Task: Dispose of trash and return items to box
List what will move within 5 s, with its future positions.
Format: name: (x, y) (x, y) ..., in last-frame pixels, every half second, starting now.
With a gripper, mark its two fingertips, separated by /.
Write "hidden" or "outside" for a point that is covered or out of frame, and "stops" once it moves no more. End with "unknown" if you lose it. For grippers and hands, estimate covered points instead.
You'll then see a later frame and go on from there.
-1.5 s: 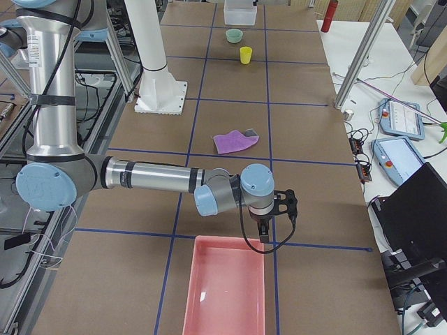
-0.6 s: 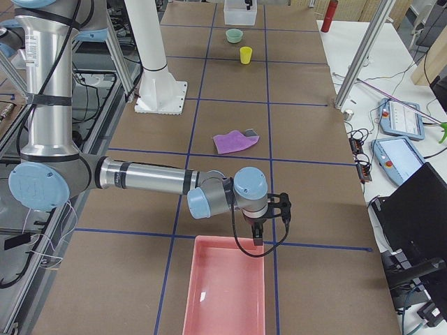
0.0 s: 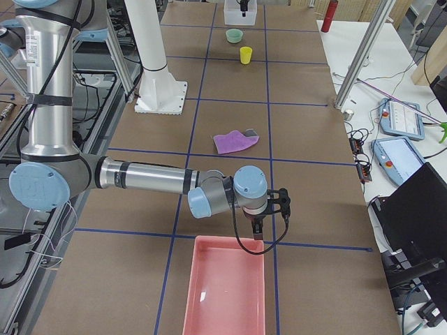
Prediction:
robot's left gripper: (244, 15)/(242, 20) (238, 29)/(234, 34) (235, 33)/(232, 37) (231, 34)/(231, 34) (232, 31)/(232, 31) (236, 28)/(234, 32) (233, 32)/(231, 36) (231, 36)/(230, 37) (230, 37)/(229, 37) (234, 23)/(234, 24) outside

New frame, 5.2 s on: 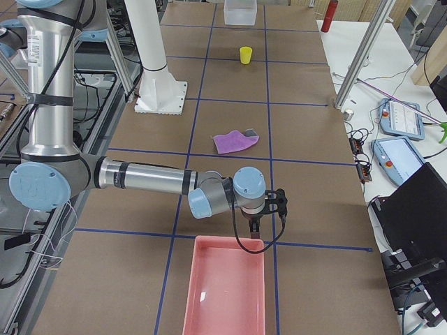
robot's left gripper: outside outside outside outside outside outside outside/(258, 2) (256, 21)/(256, 26) (249, 38)/(250, 45) (246, 45)/(246, 51) (246, 49)/(245, 55)
robot's right gripper: (254, 209)/(256, 233) (254, 209)/(255, 232) (253, 208)/(255, 232) (253, 207)/(255, 230) (254, 206)/(256, 229) (256, 201)/(258, 224) (258, 194)/(259, 216) (257, 181)/(258, 202) (256, 176)/(257, 197) stops

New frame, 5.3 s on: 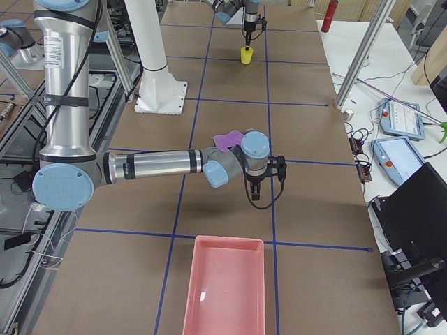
yellow cup: (247, 55) (248, 49) (254, 28) (258, 8) (250, 4) (245, 2) (242, 4) (240, 6) stops
robot's left gripper: (245, 53)/(245, 54) (246, 48)/(246, 48) (256, 28)/(255, 28) (258, 4)/(258, 4) outside outside (239, 2)/(239, 2) (239, 3)/(238, 4) outside/(245, 3) (260, 3)/(257, 7) (262, 4)/(260, 8)
robot's right gripper: (255, 176)/(256, 196) (254, 162)/(254, 181) (251, 141)/(250, 159) (248, 133)/(247, 149) (246, 131)/(246, 147) (244, 130)/(244, 146) (242, 132)/(242, 147) (239, 134)/(240, 149) (241, 136)/(242, 150) (241, 138)/(241, 152) (243, 142)/(243, 148)

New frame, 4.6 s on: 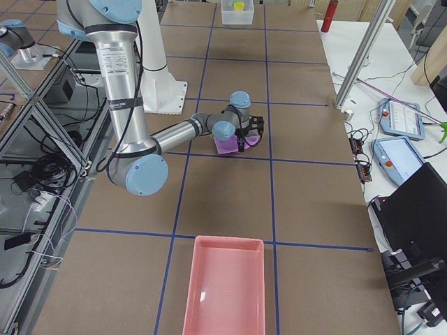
purple cloth: (235, 142) (235, 142) (235, 142) (235, 142) (235, 142) (238, 142) (250, 143) (251, 162) (243, 196) (235, 229) (229, 257)
robot's left gripper: (261, 4)/(259, 8) (262, 3)/(260, 7) (261, 3)/(259, 7) (260, 3)/(258, 7) (260, 3)/(258, 7) (260, 3)/(258, 7) (261, 13)/(260, 17) (261, 37)/(263, 40) (260, 47)/(262, 51) stops
robot's right gripper: (241, 139)/(241, 152) (243, 143)/(243, 146) (247, 140)/(247, 140) (251, 135)/(249, 141) (250, 135)/(247, 147) (248, 142)/(247, 144) (254, 136)/(254, 137) (256, 148)/(256, 148) (246, 190)/(246, 191) (237, 221)/(237, 222) (235, 250)/(235, 251)

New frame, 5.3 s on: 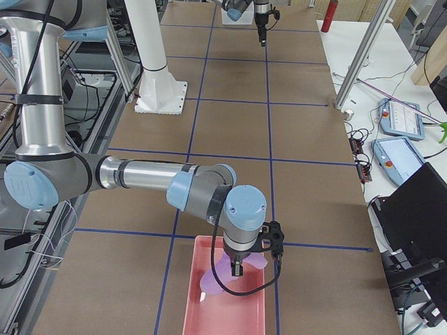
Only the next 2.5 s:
purple cloth: (228, 272) (227, 276) (227, 281) stops
robot's left gripper: (259, 46)/(261, 50) (260, 31)/(259, 36) (262, 6)/(258, 13) outside/(250, 4) stops
robot's right gripper: (235, 260)/(235, 261) (239, 247)/(240, 267) (250, 228)/(254, 254) (253, 219)/(259, 243) (255, 213)/(260, 237) (255, 212)/(261, 236)

